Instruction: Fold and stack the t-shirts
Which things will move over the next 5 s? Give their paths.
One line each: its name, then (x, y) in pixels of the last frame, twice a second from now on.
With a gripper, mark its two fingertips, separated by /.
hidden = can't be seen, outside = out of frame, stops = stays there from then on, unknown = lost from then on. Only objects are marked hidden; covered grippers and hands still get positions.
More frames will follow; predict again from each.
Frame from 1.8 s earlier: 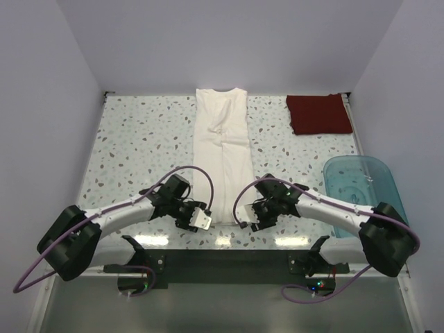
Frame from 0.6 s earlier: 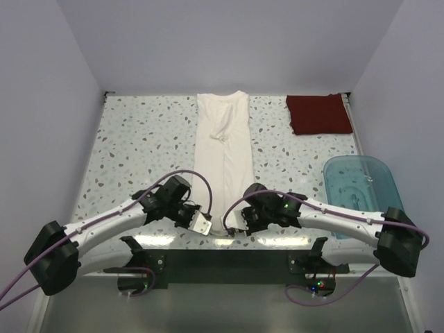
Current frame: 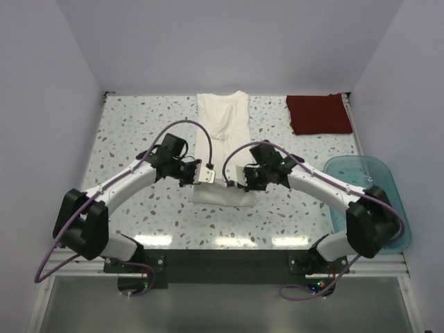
white t-shirt with black print: (223, 150) (223, 144) (223, 139) (223, 137) (223, 137) (223, 137) (222, 139) (221, 139) (221, 139) (221, 138) (222, 127)
robot's left gripper: (204, 182)/(204, 182) (204, 154)/(204, 154) (203, 136)/(203, 136) (204, 135)/(204, 138) (188, 130)/(190, 138) (199, 160)/(202, 164) (195, 173)/(198, 175) (189, 164)/(191, 173) (196, 176)/(196, 185) (196, 177)/(196, 178) (197, 146)/(197, 147)
robot's right gripper: (245, 187)/(245, 187) (241, 156)/(241, 156) (239, 142)/(239, 142) (242, 143)/(242, 140) (247, 139)/(248, 132) (239, 173)/(241, 172) (244, 184)/(245, 182) (246, 176)/(248, 167) (246, 185)/(246, 176) (246, 180)/(246, 180) (248, 150)/(248, 150)

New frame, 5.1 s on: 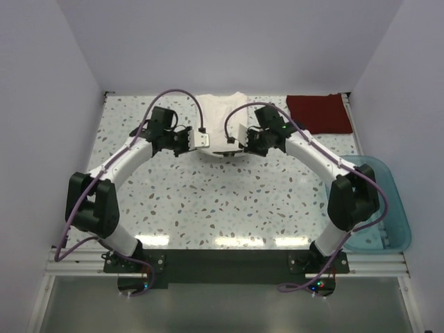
white t-shirt with black print: (222, 126) (223, 168) (229, 184) (229, 180) (228, 182) (227, 184) (224, 178) (222, 175) (221, 174) (222, 170) (222, 162)
robot's left gripper: (197, 148)/(197, 148) (192, 190)/(192, 190) (205, 164)/(205, 164) (209, 153)/(209, 153) (200, 174)/(200, 174) (206, 157)/(206, 157) (201, 155)/(201, 155) (198, 151)/(198, 151) (179, 135)/(183, 138) (205, 153)/(208, 154) (197, 141)/(200, 142)
robot's right gripper: (249, 151)/(249, 151) (255, 195)/(255, 195) (260, 178)/(260, 178) (255, 164)/(255, 164) (248, 171)/(248, 171) (254, 164)/(254, 164) (250, 158)/(250, 158) (248, 152)/(248, 152) (251, 138)/(254, 135) (235, 156)/(235, 156) (234, 138)/(238, 137)

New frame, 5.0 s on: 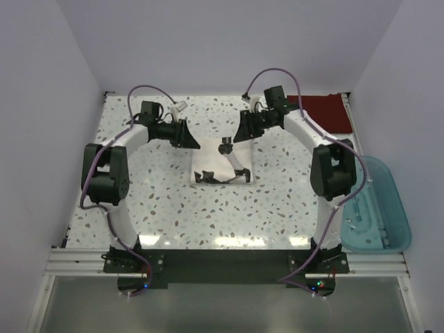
white t-shirt with black print: (222, 162) (222, 162) (221, 162) (221, 162) (221, 162) (221, 162) (220, 159) (221, 159) (225, 155) (243, 136) (264, 121)
robot's left gripper: (198, 146)/(201, 147) (210, 184)/(213, 182) (195, 187)/(197, 183) (195, 149)/(200, 155) (238, 177)/(238, 190) (245, 183)/(245, 183) (244, 172)/(244, 172) (244, 171)/(244, 171) (244, 162)/(245, 169) (221, 133)/(231, 150) (216, 141)/(226, 155)
robot's right gripper: (233, 142)/(237, 141) (223, 181)/(226, 182) (246, 184)/(249, 186) (266, 155)/(272, 155) (266, 158)/(278, 161) (257, 163)/(269, 170) (243, 162)/(253, 174) (234, 152)/(241, 164) (236, 152)/(236, 152) (255, 124)/(255, 124) (273, 105)/(273, 105)

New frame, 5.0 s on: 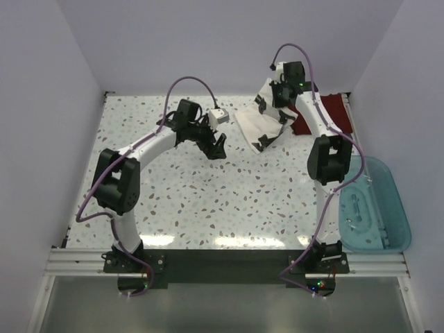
white t-shirt with black print: (266, 119) (276, 110) (280, 108) (288, 100) (294, 95) (302, 96) (306, 97) (313, 103) (318, 110) (324, 112) (326, 112)
robot's left gripper: (216, 142)/(226, 155) (215, 144)/(225, 157) (215, 144)/(225, 157) (215, 146)/(225, 160) (214, 144)/(224, 159) (214, 145)/(224, 160) (214, 143)/(224, 158) (216, 143)/(225, 158) (217, 140)/(227, 155) (217, 140)/(227, 154) (212, 132)/(224, 146)
robot's right gripper: (274, 103)/(275, 103) (285, 92)/(285, 92) (288, 91)/(288, 90) (291, 86)/(291, 86) (298, 78)/(298, 78) (308, 82)/(308, 82) (312, 81)/(312, 81) (326, 85)/(326, 85) (331, 86)/(334, 85) (332, 88)/(352, 81) (320, 81)/(344, 74)

